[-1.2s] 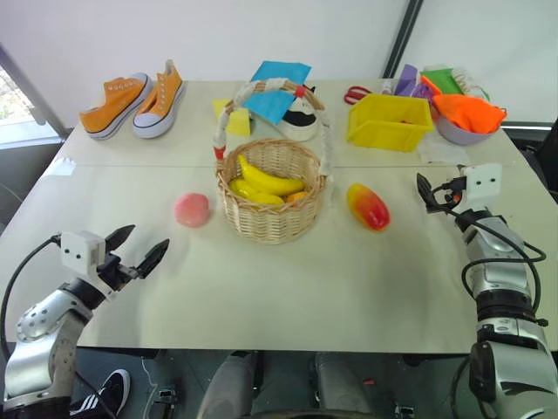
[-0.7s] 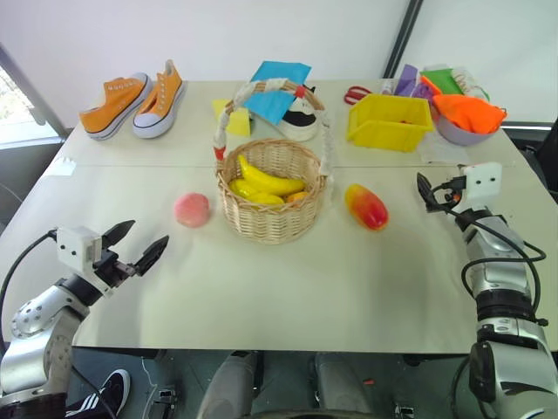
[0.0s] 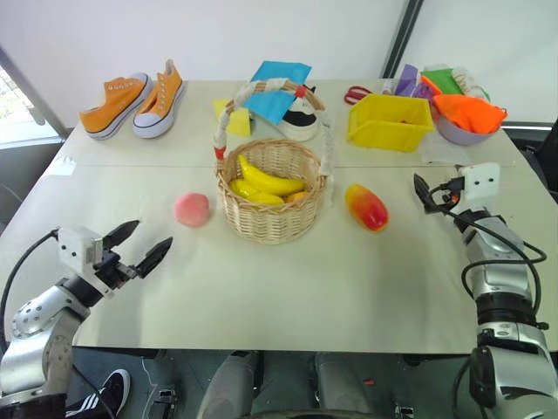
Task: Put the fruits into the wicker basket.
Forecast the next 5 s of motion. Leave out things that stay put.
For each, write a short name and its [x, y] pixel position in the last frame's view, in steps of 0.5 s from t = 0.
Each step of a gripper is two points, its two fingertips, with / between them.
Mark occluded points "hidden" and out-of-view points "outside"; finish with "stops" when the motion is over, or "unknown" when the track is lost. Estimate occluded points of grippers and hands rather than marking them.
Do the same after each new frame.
red and yellow mango: [368, 207] [368, 207] [368, 207] [368, 207] [368, 207] [374, 208] [390, 211] [346, 198] [281, 175] [262, 176] [259, 183]
left gripper: [139, 220]/[173, 237] [165, 217]/[193, 242] [182, 215]/[207, 245] [181, 218]/[206, 247] [184, 220]/[209, 251] [187, 220]/[210, 252] [193, 219]/[214, 252] [203, 216]/[221, 248] [186, 216]/[209, 246] [164, 205]/[194, 230] [157, 191]/[190, 210]
right gripper: [414, 174]/[456, 165] [383, 193]/[420, 180] [357, 207]/[390, 190] [350, 201]/[378, 181] [349, 215]/[372, 190] [359, 216]/[378, 193] [374, 223]/[397, 200] [331, 218]/[355, 189] [269, 185]/[292, 160] [269, 184]/[293, 151] [305, 213]/[323, 169]

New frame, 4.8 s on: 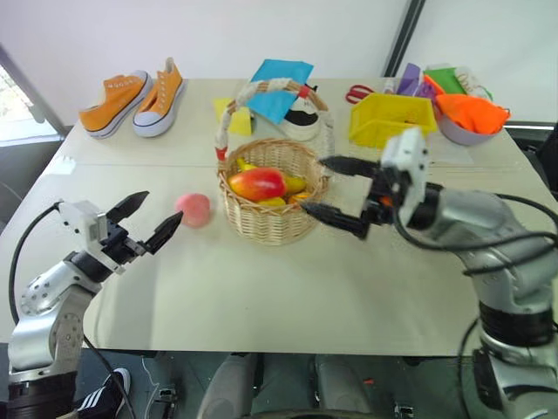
red and yellow mango: [259, 183] [259, 183] [259, 183] [259, 183] [259, 183] [259, 183] [259, 183] [259, 183] [262, 185] [331, 185] [432, 182]
pink peach: [193, 210] [193, 210] [195, 208] [183, 209] [252, 158] [281, 147] [284, 158] [280, 158] [281, 159] [351, 162] [461, 166]
wicker basket: [273, 182] [273, 182] [273, 182] [273, 182] [273, 182] [273, 182] [273, 182] [273, 182] [276, 183] [349, 185] [458, 187]
left gripper: [149, 191]/[183, 211] [169, 191]/[201, 207] [184, 196]/[212, 208] [172, 198]/[200, 210] [237, 146]/[270, 161] [264, 130]/[297, 146] [237, 154]/[267, 175] [174, 195]/[201, 221] [153, 204]/[181, 231] [185, 193]/[209, 222] [224, 186]/[242, 217]
right gripper: [298, 203]/[317, 161] [315, 228]/[332, 182] [323, 238]/[339, 190] [321, 227]/[340, 181] [326, 216]/[350, 176] [328, 213]/[354, 177] [329, 197]/[360, 168] [323, 167]/[361, 149] [318, 151]/[348, 141] [405, 156]/[422, 156] [522, 172]/[541, 175]

